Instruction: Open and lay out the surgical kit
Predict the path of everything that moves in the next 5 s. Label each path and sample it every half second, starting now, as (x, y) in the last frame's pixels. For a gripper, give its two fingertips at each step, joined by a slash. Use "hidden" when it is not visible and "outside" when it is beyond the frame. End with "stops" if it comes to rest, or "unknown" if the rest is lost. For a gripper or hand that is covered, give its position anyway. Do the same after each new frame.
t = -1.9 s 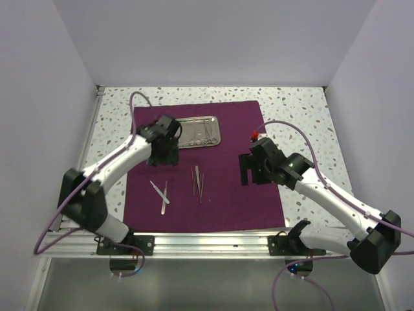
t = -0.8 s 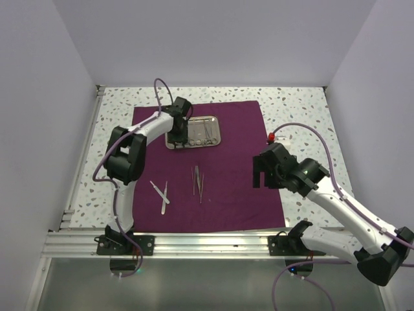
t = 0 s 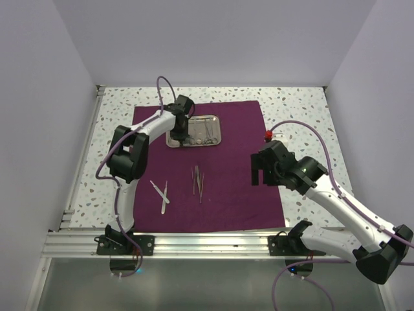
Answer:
steel scalpel handle: (187, 141) (185, 140) hidden (160, 196) stops
slim ring-handled forceps: (208, 133) (208, 133) (208, 133) (208, 133) (208, 133) (208, 133) (208, 133) (209, 133) (212, 132) (234, 170) (242, 187)
robot's left gripper: (181, 141)/(181, 141) (179, 135)/(179, 135) (160, 174)/(160, 174) (151, 205)/(166, 202) (148, 199)/(167, 196) (140, 206)/(160, 203) (138, 206)/(158, 204) (139, 206)/(159, 204) (145, 197)/(164, 195) (166, 158)/(184, 158) (188, 126)/(204, 127)
robot's right gripper: (255, 178)/(279, 177) (251, 175)/(274, 173) (246, 175)/(269, 172) (223, 155)/(245, 151) (188, 124)/(206, 121) (197, 130)/(213, 128) (206, 132)/(209, 131) (207, 131)/(207, 131) (211, 129)/(211, 129) (237, 167)/(237, 167) (248, 185)/(248, 185)

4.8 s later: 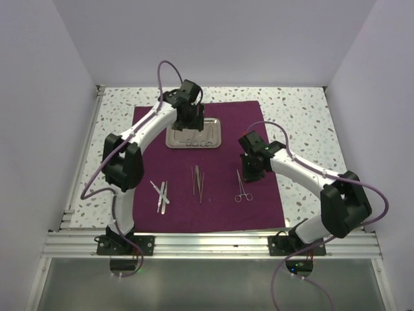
steel surgical scissors: (193, 135) (193, 135) (193, 134) (193, 132) (190, 129) (190, 128) (211, 150) (239, 183) (251, 191) stops
robot's left gripper: (183, 130)/(200, 130) (187, 132)/(201, 133) (189, 127)/(201, 128) (193, 118)/(197, 118) (193, 118)/(193, 118) (190, 107)/(190, 107) (217, 142)/(217, 142) (238, 170)/(238, 170) (242, 145)/(256, 145) (202, 123)/(213, 126) (202, 119)/(213, 123)
robot's right gripper: (246, 181)/(246, 181) (246, 185)/(259, 185) (253, 186)/(268, 186) (258, 183)/(273, 183) (253, 178)/(268, 177) (252, 175)/(267, 175) (257, 170)/(282, 172) (269, 172)/(295, 175) (270, 176)/(296, 178) stops

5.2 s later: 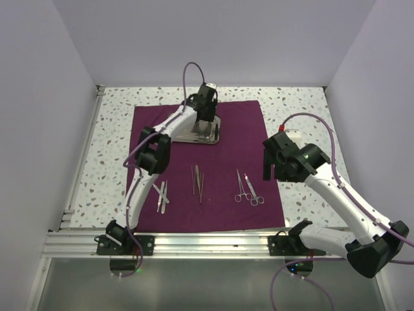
pointed steel scissors: (205, 130) (203, 128) (201, 131) (209, 128) hidden (222, 123) (222, 123) (222, 123) (222, 123) (221, 123) (217, 123)
robot's left gripper: (199, 116)/(209, 118) (204, 119)/(205, 119) (209, 121)/(209, 121) (206, 115)/(206, 115) (241, 139)/(241, 139) (224, 120)/(244, 118) (209, 125)/(227, 120) (225, 130)/(243, 124) (223, 131)/(241, 124) (224, 127)/(239, 120) (225, 126)/(231, 123)
robot's right gripper: (271, 176)/(297, 177) (270, 175)/(296, 176) (270, 174)/(297, 175) (272, 174)/(299, 176) (273, 175)/(299, 177) (275, 175)/(301, 178) (275, 177)/(302, 179) (275, 177)/(301, 179) (275, 177)/(302, 179) (275, 177)/(301, 178) (271, 164)/(298, 164)

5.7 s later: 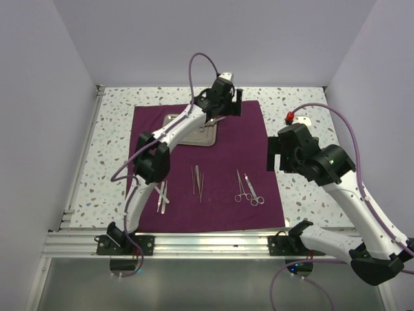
robot's left gripper: (219, 110)/(239, 111) (208, 116)/(224, 127) (209, 108)/(223, 121) (215, 115)/(224, 123) (218, 117)/(218, 117) (213, 106)/(213, 106) (213, 106)/(213, 106) (242, 138)/(244, 138) (216, 107)/(229, 111) (209, 118)/(220, 124) (210, 121)/(222, 127)
robot's right gripper: (272, 162)/(299, 162) (273, 167)/(300, 169) (271, 167)/(298, 173) (271, 165)/(297, 174) (271, 165)/(297, 174) (269, 165)/(296, 171) (260, 158)/(287, 161) (267, 159)/(294, 162) (276, 165)/(303, 170) (273, 162)/(300, 167) (271, 162)/(298, 167)

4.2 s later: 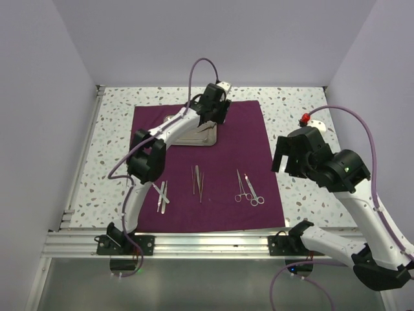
pointed steel scissors: (212, 123) (212, 123) (213, 124) (216, 124) (219, 124) (220, 151) (216, 158) (227, 161) (251, 171) (292, 190) hidden
robot's left gripper: (210, 113)/(222, 118) (209, 120)/(220, 126) (214, 122)/(220, 125) (218, 124)/(218, 124) (222, 120)/(222, 120) (225, 155)/(225, 155) (222, 155)/(222, 155) (223, 157)/(223, 157) (182, 117)/(201, 125) (150, 144)/(171, 149) (141, 152)/(161, 157)
robot's right gripper: (275, 163)/(303, 168) (272, 162)/(299, 167) (271, 162)/(298, 167) (269, 159)/(296, 163) (269, 158)/(296, 160) (255, 133)/(281, 136) (221, 150)/(235, 159) (224, 151)/(224, 151) (275, 176)/(275, 176) (286, 186)/(286, 186) (271, 173)/(271, 173)

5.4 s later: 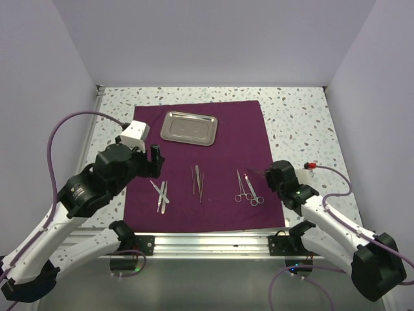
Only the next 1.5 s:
pointed steel scissors: (262, 174) (256, 185) stops
robot's left gripper: (144, 152)/(164, 158) (152, 147)/(172, 152) (164, 137)/(188, 144) (160, 151)/(185, 156)
robot's right gripper: (266, 171)/(266, 172) (261, 179)/(274, 198) (251, 128)/(271, 141) (255, 156)/(279, 160)

